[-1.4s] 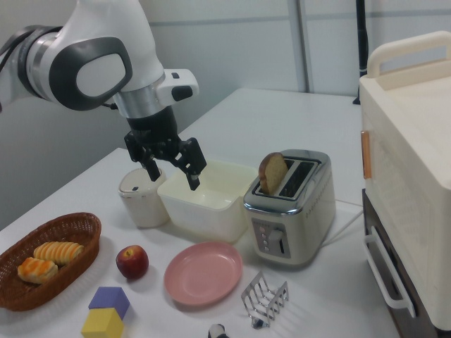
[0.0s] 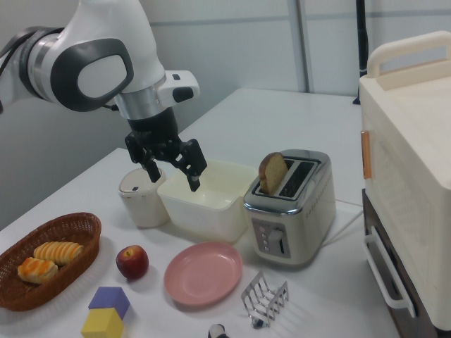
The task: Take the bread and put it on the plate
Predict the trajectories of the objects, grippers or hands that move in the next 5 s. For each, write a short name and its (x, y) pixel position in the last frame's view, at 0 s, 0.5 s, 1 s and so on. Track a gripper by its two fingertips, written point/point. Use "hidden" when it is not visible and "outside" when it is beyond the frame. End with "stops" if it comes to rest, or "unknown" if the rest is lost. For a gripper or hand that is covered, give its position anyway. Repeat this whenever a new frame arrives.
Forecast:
gripper: (196, 188)/(159, 180) (196, 189)/(159, 181) (196, 191)/(159, 183) (197, 191)/(159, 184) (198, 194)/(160, 187) (209, 186)/(172, 180) (246, 169)/(211, 166) (248, 169)/(213, 166) (252, 165)/(218, 162) (253, 166)/(219, 164) (259, 168)/(225, 166)

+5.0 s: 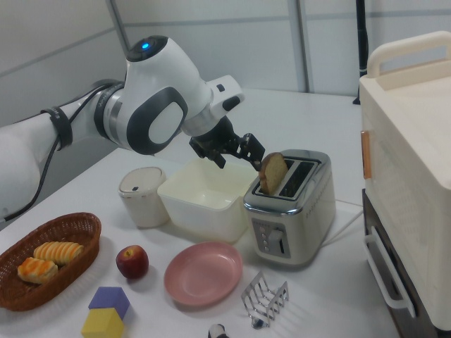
slice of bread: (276, 186) (276, 186) (276, 186) (276, 186) (276, 186) (276, 186) (276, 186) (278, 186) (279, 184) (274, 176) (238, 180)
gripper: (259, 168)/(226, 165) (268, 163)/(235, 161) (275, 169)/(243, 167) (280, 164)/(248, 164) (279, 165)/(248, 165) (280, 170)/(249, 170) (284, 170)/(253, 171) (285, 173)/(260, 176) (277, 176)/(273, 177) (273, 169)/(270, 169) (241, 159)/(238, 160)

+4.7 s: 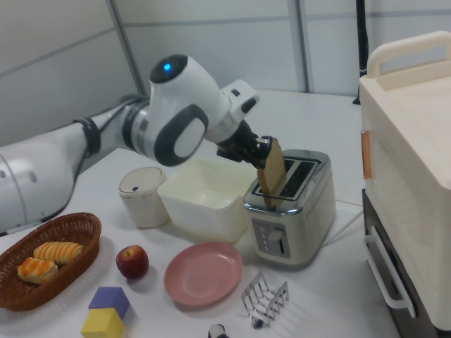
slice of bread: (272, 173) (213, 185) (197, 207) (190, 228) (211, 233) (215, 236) (218, 240) (216, 249) (207, 262) (199, 276) (199, 277)
gripper: (264, 165)/(260, 165) (211, 167)/(207, 167) (187, 181)/(183, 182) (189, 209)/(185, 209) (208, 215)/(204, 215) (211, 216)/(207, 217) (216, 223)/(213, 223) (223, 223)/(208, 226) (233, 219)/(197, 226) (233, 212)/(197, 218) (207, 182)/(172, 181)

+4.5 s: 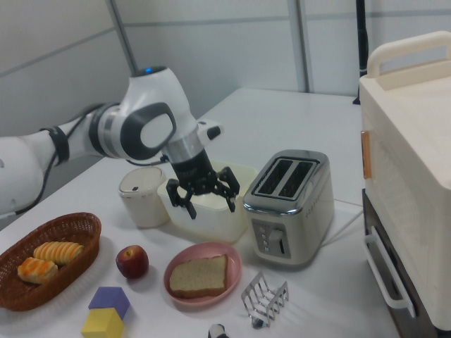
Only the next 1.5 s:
gripper: (233, 210)/(197, 217) (206, 181)/(172, 179) (193, 180)/(162, 170) (191, 178)/(160, 165)

